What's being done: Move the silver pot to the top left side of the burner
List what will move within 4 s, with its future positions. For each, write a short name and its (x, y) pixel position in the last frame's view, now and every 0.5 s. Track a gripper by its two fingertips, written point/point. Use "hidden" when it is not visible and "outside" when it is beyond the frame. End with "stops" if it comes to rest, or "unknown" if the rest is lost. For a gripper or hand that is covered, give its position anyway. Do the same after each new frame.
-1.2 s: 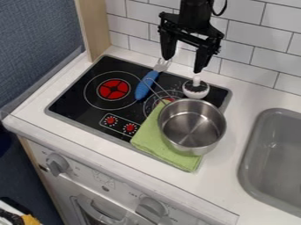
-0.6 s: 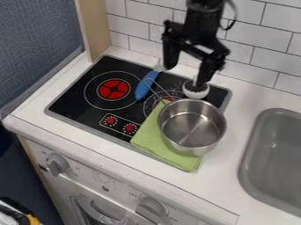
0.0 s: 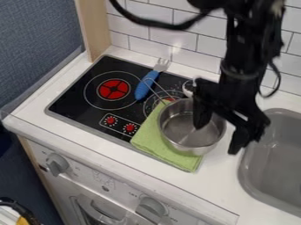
silver pot with wire handle: (190, 125) (191, 125) (193, 127) (182, 104) (146, 66) (109, 53) (100, 62) (99, 67) (101, 69)
black robot gripper: (198, 128)/(232, 154) (203, 146)/(232, 171) (210, 148)/(222, 162) (204, 120)/(210, 126) (172, 78)/(178, 81) (136, 63)/(141, 65) (127, 68)/(132, 70) (125, 71)/(130, 73) (121, 71)/(135, 72)

